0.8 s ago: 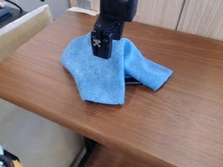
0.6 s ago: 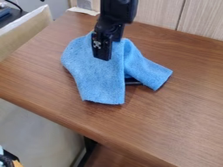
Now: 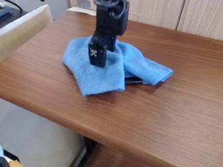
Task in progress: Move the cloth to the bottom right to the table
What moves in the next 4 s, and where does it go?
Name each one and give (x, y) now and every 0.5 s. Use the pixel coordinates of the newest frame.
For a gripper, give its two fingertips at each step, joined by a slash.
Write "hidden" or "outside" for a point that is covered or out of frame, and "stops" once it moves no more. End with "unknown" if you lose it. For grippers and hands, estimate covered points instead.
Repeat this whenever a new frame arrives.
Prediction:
blue cloth: (110, 63) (110, 63) (113, 62) (124, 69) (141, 82) (157, 94) (166, 102) stops
black robot gripper: (99, 67)/(111, 51) (102, 74)/(113, 60) (105, 73)/(116, 59) (117, 79)/(128, 65) (133, 91)/(146, 76) (149, 103)/(163, 87) (157, 107)/(173, 90) (152, 96)/(170, 78) (148, 83)/(167, 64)

